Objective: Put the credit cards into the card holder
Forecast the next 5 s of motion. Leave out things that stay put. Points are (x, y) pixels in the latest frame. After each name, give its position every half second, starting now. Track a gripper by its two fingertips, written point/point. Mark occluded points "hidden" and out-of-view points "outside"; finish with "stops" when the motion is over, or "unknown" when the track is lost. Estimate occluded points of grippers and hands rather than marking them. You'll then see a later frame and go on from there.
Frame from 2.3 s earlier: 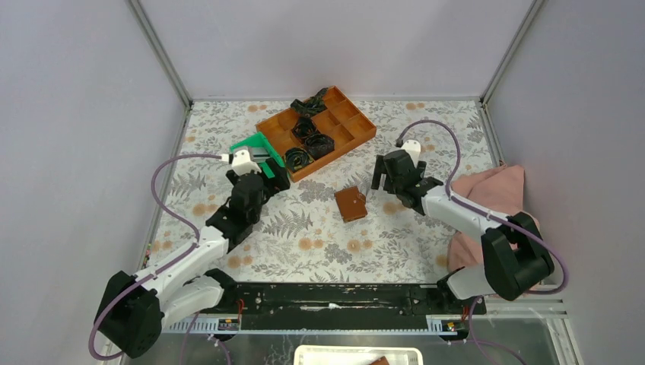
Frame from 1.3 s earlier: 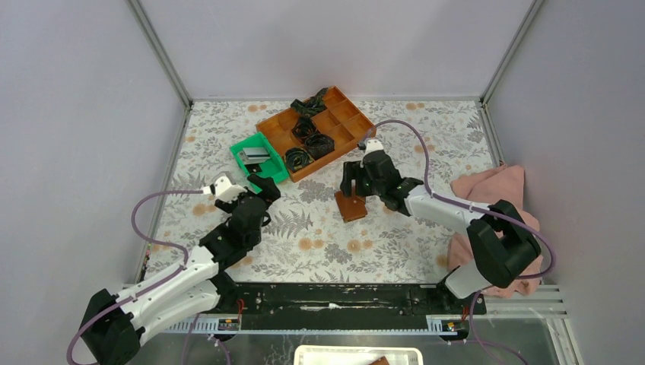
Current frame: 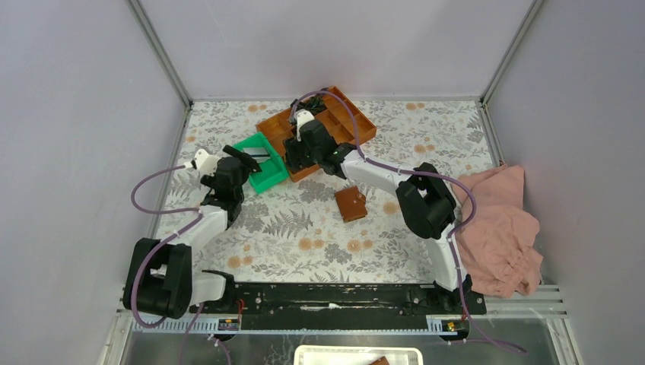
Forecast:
green plastic bin: (259, 161) (259, 161) (259, 161) (259, 161) (259, 163) (267, 178) (278, 193) (284, 198) stops
silver credit card: (256, 154) (256, 154) (256, 154) (256, 154) (256, 155) (264, 170) (275, 184) (280, 188) (280, 189) (278, 189) hidden
robot's left gripper: (231, 172)/(245, 153) (238, 171)/(251, 155) (243, 168)/(251, 158) (246, 171)/(250, 167) (246, 172)/(248, 170) (247, 186)/(249, 185) (264, 203)/(265, 202) (269, 208)/(272, 206) (260, 206)/(273, 197) (237, 195)/(248, 182) (232, 202)/(242, 189)
robot's right gripper: (292, 160)/(309, 151) (298, 161)/(316, 152) (301, 160)/(320, 151) (305, 159)/(324, 149) (309, 161)/(329, 152) (314, 165)/(333, 155) (318, 171)/(337, 162) (314, 185)/(333, 175) (309, 188)/(327, 177) (282, 185)/(299, 173) (268, 187)/(283, 175)

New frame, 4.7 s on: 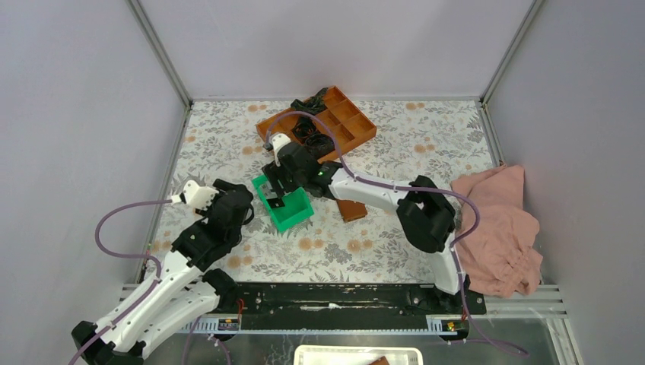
robot's right gripper: (274, 186)/(289, 174) (267, 189)/(282, 178) (263, 190)/(278, 178) (266, 191)/(276, 183) (265, 191)/(274, 184) (263, 189)/(272, 183) (265, 193)/(277, 184) (265, 193)/(276, 186) stops

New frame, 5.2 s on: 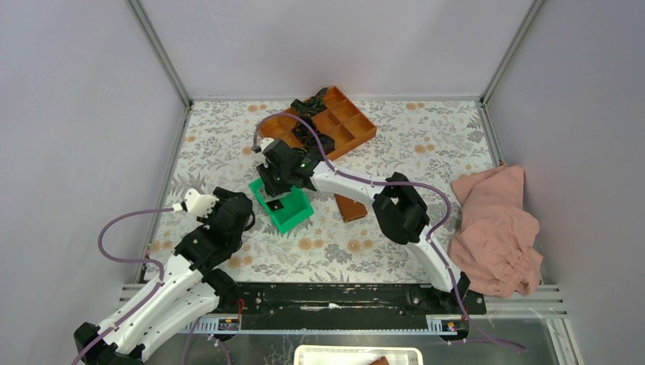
silver credit card: (276, 195) (277, 192) (279, 189) (281, 185) (285, 183) (305, 178) (327, 193) (331, 216) (330, 219) (329, 214) (328, 210)
robot's left gripper: (234, 206)/(243, 193) (234, 206)/(243, 193) (234, 206)/(243, 193) (234, 207)/(244, 194) (236, 207)/(245, 194) (251, 191)/(265, 181) (294, 184)/(309, 186) (318, 200)/(327, 208) (322, 205)/(328, 211) (326, 207)/(326, 207) (320, 200)/(320, 200)
robot's right gripper: (268, 191)/(273, 188) (270, 189)/(275, 186) (274, 185)/(279, 182) (285, 179)/(288, 176) (289, 177)/(289, 177) (304, 165)/(304, 165) (334, 197)/(334, 197) (333, 211)/(333, 211) (332, 212)/(332, 212) (333, 209)/(333, 209) (330, 200)/(336, 198)

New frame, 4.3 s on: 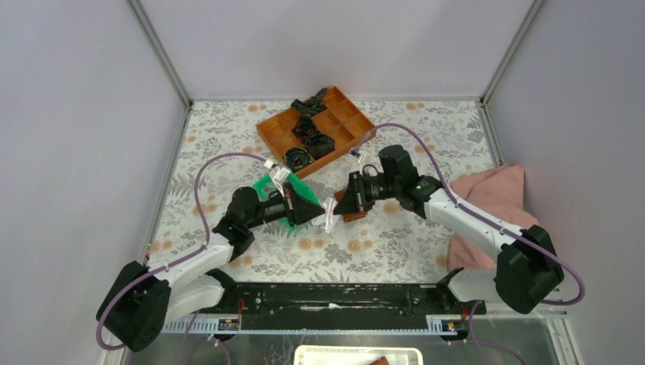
silver credit card: (330, 216) (328, 212) (327, 208) (326, 204) (327, 204) (328, 204) (337, 201) (353, 193) (359, 192) (359, 196) (361, 199)
robot's left gripper: (326, 209)/(326, 209) (324, 203)/(324, 203) (315, 194)/(315, 194) (318, 192)/(318, 192) (320, 193)/(320, 193) (321, 193)/(321, 193) (320, 195)/(323, 191) (334, 192)/(343, 189) (336, 201)/(345, 200) (332, 206)/(342, 205) (335, 207)/(345, 206)
robot's right gripper: (333, 211)/(333, 211) (331, 203)/(336, 201) (332, 201)/(339, 200) (331, 194)/(335, 193) (330, 195)/(334, 195) (330, 194)/(330, 194) (336, 194)/(336, 194) (354, 184)/(354, 184) (360, 186)/(360, 186) (358, 194)/(358, 194) (362, 193)/(362, 193)

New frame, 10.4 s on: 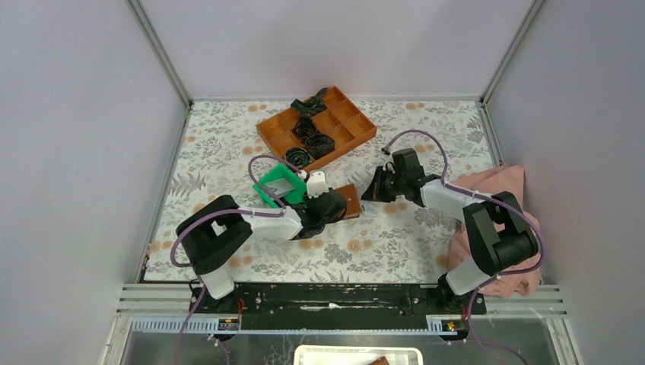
silver credit card: (362, 205) (360, 204) (358, 203) (363, 201) (369, 199) (369, 197) (370, 194) (365, 196) (356, 196) hidden hidden
brown leather card holder: (347, 202) (345, 200) (343, 197) (353, 195) (364, 193) (366, 191) (367, 190) (364, 191) (359, 191) stops
robot's left gripper: (324, 209)/(333, 208) (325, 210)/(334, 209) (327, 208)/(337, 207) (334, 204)/(345, 203) (345, 199)/(357, 200) (348, 198)/(360, 199) (350, 197)/(362, 198) (346, 201)/(359, 202) (327, 207)/(341, 206) (328, 191)/(345, 187) (331, 192)/(348, 188)

